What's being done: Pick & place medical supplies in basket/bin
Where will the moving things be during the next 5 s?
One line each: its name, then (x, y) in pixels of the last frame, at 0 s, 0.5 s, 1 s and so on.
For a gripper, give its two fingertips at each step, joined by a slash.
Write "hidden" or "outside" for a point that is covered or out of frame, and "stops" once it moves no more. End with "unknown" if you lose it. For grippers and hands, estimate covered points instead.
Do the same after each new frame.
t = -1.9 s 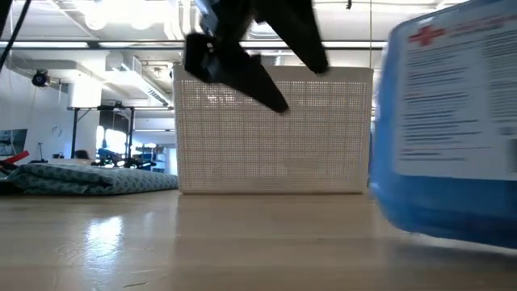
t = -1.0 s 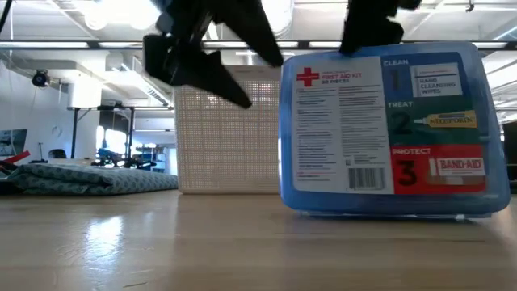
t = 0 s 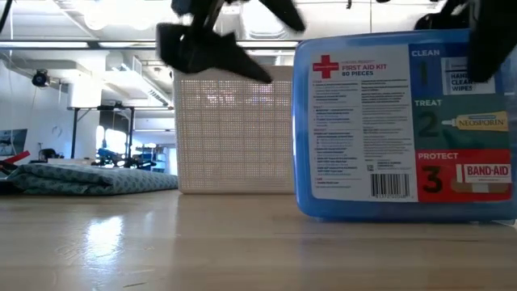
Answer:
blue first aid kit: (411, 126) (410, 129) (406, 126) (406, 126) (408, 127) (403, 127) (398, 126) (390, 120) (382, 115) (376, 111) hidden
robot's left gripper: (270, 79)/(300, 38) (310, 38)/outside (343, 21)/outside (370, 33)/outside (381, 46)/(398, 15) (372, 69)/(389, 42) (369, 41)/(385, 15) (364, 47)/(379, 23) (368, 28)/outside outside outside
robot's right gripper: (475, 82)/(443, 104) (462, 90)/(444, 103) (457, 87)/(439, 101) (455, 87)/(438, 101) (457, 87)/(440, 101) (454, 87)/(438, 101) (448, 86)/(434, 100) (447, 87)/(433, 101) (446, 88)/(432, 102) (410, 58)/(402, 72) outside

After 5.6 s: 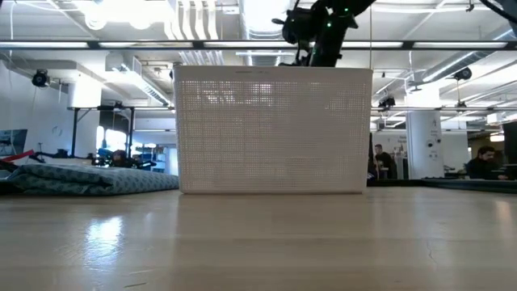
white plastic bottle: hidden hidden hidden hidden hidden (2, 173) (50, 128) (164, 41) (228, 38) hidden hidden
robot's left gripper: outside outside (96, 21)/(100, 6) outside outside outside outside outside (229, 63)/(239, 55) (227, 73)/(242, 62) (198, 0)/outside
robot's right gripper: (299, 114)/(312, 116) (300, 102)/(319, 105) (328, 40)/(346, 47) (359, 15)/(373, 29) (402, 37)/(415, 49) (413, 27)/(429, 42) (400, 26)/(420, 40) (409, 27)/(427, 41) (421, 22)/(443, 38) (461, 8)/(481, 30) outside

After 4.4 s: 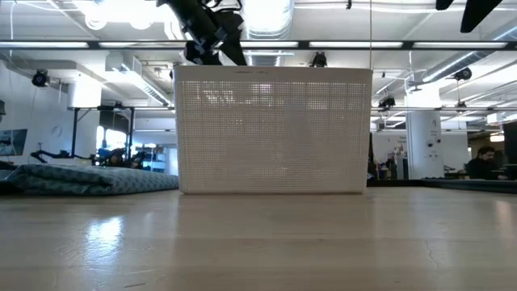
white gauze packet with blue print: hidden hidden hidden hidden hidden (473, 192) (446, 197) (418, 201) (406, 195) (393, 178) (392, 174)
robot's left gripper: (230, 76)/(245, 66) (212, 12)/outside outside outside (183, 14)/outside (220, 65)/(251, 25) (254, 114)/(285, 95) (287, 120)/(317, 94) (287, 182)/(317, 170) (279, 189)/(306, 180) (278, 189)/(305, 181)
robot's right gripper: (442, 10)/(466, 31) outside outside outside outside outside (500, 89)/outside (498, 178)/outside (370, 147)/(417, 197) (354, 118)/(394, 182) (335, 132)/(361, 170)

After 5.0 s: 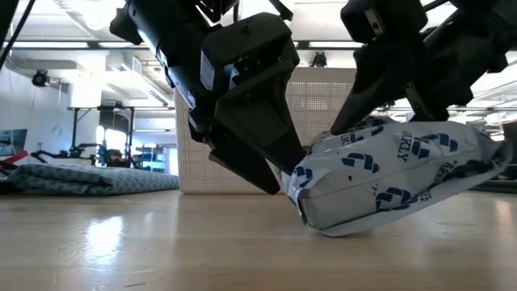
white gauze packet with blue print: (392, 174) (311, 74) (285, 66) (270, 61) hidden hidden hidden hidden hidden hidden hidden
robot's left gripper: (278, 189)/(305, 181) (251, 83)/(279, 31) outside outside outside (177, 13)/outside (140, 11)/outside (124, 11)/outside (127, 45)/(95, 0) (136, 65)/(111, 25) (136, 107)/(121, 75)
robot's right gripper: (335, 132)/(361, 170) (310, 61)/(318, 84) outside (257, 74)/(269, 83) outside/(262, 16) outside/(347, 9) outside outside outside outside/(415, 17) (435, 47)/(407, 77)

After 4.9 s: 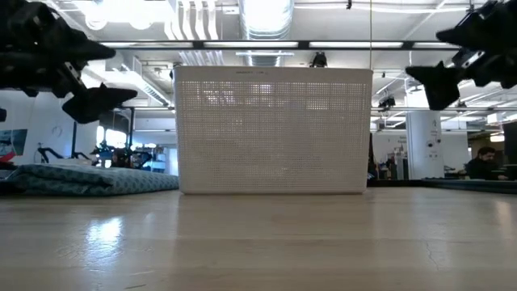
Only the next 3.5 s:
robot's left gripper: (136, 101)/(120, 68) (135, 101)/(118, 68) (135, 92)/(118, 57) (136, 104)/(120, 71) (134, 131)/(122, 103) (129, 153)/(119, 130) (125, 164)/(116, 143) (125, 163)/(116, 143)
robot's right gripper: (436, 34)/(407, 67) (436, 51)/(407, 81) (438, 37)/(409, 69) (469, 19)/(426, 57) stops

